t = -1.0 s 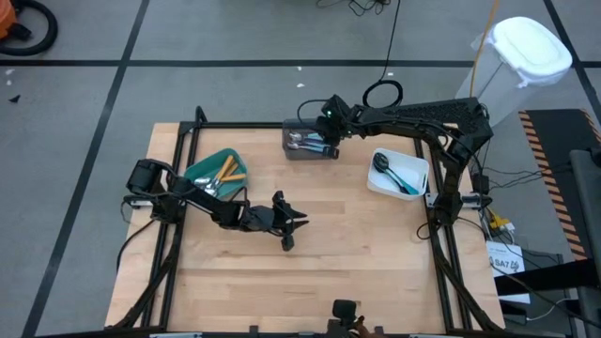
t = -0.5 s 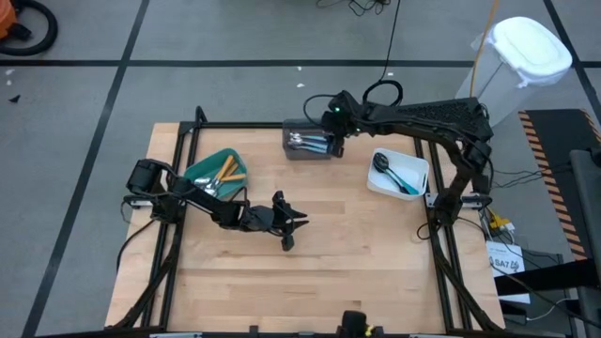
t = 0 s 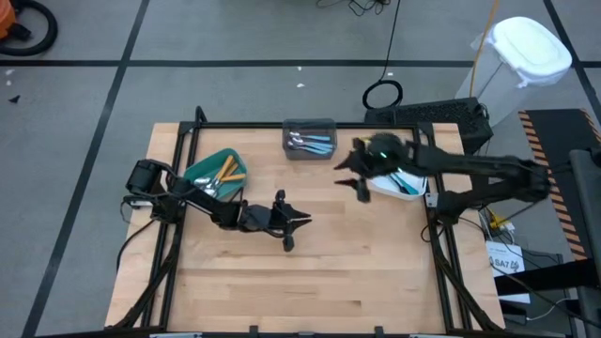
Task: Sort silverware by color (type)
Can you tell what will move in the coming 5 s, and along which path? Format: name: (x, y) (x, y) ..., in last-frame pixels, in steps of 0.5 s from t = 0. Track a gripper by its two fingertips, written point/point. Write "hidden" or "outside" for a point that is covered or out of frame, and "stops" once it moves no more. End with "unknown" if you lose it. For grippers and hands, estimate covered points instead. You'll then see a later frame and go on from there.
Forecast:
robot's left gripper: (310, 217)/(311, 221) (311, 215)/(311, 215) (293, 201)/(293, 201) (283, 202)/(283, 202) (261, 197)/(261, 197) (257, 197)/(257, 197) (251, 196)/(251, 196) (244, 193)/(244, 193) (236, 196)/(236, 196) stops
robot's right gripper: (333, 179)/(332, 166) (354, 193)/(354, 191) (358, 200)/(358, 199) (360, 206)/(360, 206) (364, 207)/(364, 207) (367, 210)/(367, 210) (372, 208)/(372, 208) stops

